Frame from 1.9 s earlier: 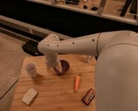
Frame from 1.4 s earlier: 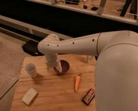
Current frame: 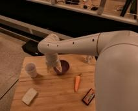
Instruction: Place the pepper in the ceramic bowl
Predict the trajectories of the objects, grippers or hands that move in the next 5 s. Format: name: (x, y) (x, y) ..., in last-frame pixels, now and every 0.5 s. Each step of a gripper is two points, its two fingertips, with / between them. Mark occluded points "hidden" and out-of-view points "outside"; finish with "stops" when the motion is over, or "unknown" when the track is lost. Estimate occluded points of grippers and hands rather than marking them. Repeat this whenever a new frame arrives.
robot's right gripper: (48, 72)/(62, 71) (48, 72)/(62, 71) (48, 72)/(62, 71) (48, 72)/(62, 71) (53, 71)/(66, 69) (63, 71)/(76, 71) (69, 78)/(82, 78) (69, 79)/(81, 79) (71, 78)/(83, 78) (74, 78)/(85, 78) (74, 78)/(85, 79)

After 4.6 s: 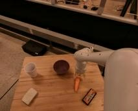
orange carrot-shaped pepper: (77, 83) (77, 83) (77, 83) (77, 83) (77, 78) (74, 69) (67, 64) (64, 62) (62, 62) (62, 66) (63, 69)
robot's right gripper: (74, 78)/(85, 78) (73, 78)/(85, 79) (72, 79)/(82, 80) (76, 79)/(78, 79) (77, 73)/(78, 73) (73, 64)/(74, 64) (65, 60)/(66, 60) (62, 58)/(62, 58) (61, 59)/(62, 59) (61, 62)/(61, 62) (59, 66)/(66, 64)

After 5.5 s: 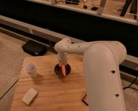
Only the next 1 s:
robot's right gripper: (56, 66)/(68, 63) (56, 66)/(68, 63) (56, 63)/(68, 59)

